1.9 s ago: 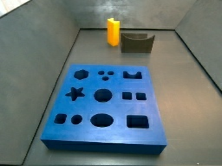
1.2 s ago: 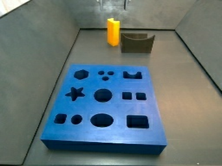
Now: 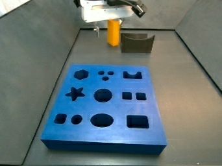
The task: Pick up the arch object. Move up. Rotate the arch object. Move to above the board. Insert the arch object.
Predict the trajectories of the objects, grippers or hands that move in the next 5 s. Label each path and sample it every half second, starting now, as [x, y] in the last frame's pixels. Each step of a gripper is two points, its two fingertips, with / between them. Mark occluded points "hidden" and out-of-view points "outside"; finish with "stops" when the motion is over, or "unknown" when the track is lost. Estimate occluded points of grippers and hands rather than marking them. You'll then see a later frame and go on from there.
yellow arch block: [113, 32] [110, 32] [109, 32] [105, 25] [102, 18] [98, 12] [93, 7] [90, 3] [90, 2] [89, 4] [89, 8]
gripper: [117, 34]/[100, 37] [113, 34]/[105, 36] [112, 33]/[104, 35] [112, 27]/[104, 28] [110, 20]/[101, 21] [101, 13]/[91, 15] [96, 2]/[85, 3] outside outside outside [93, 4]/[83, 4]

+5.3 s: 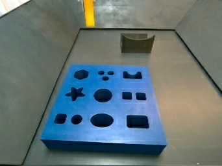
yellow arch block: [89, 11] [90, 18] [91, 26] [91, 39] stops
gripper: [94, 11]/[83, 11] [95, 21]/[85, 21] [95, 29]/[85, 29] [101, 25]/[80, 25] [100, 18]/[78, 17] [99, 20]/[80, 17] [97, 21]/[82, 16] [93, 22]/[86, 15] [90, 22]/[89, 14] [88, 25]/[90, 17] [89, 34]/[91, 25]

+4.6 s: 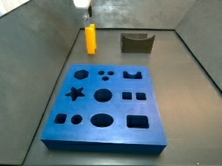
yellow arch block: [91, 39] [91, 39] [91, 37] [92, 30] [91, 17] [91, 9] [90, 3] hidden hidden hidden hidden
gripper: [88, 27]/[90, 19] [89, 36]/[91, 27] [90, 40]/[91, 34] [91, 32]/[91, 27] [90, 18]/[91, 14] [89, 3]/[90, 1] outside outside outside outside outside

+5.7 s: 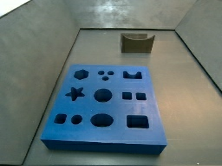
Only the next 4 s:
yellow arch block: hidden hidden hidden [131, 17] [137, 35] [137, 46] [137, 57] [131, 62] [129, 70]
blue board with shaped holes: [105, 107] [105, 107] [105, 107] [105, 107] [105, 107] [105, 107] [105, 107] [102, 107] [99, 109]
gripper: outside outside outside [142, 7]/[122, 6] [147, 36]/[130, 36] [149, 56]/[133, 55] [145, 59]/[131, 59] [141, 62]/[127, 62] [135, 73]/[122, 73]

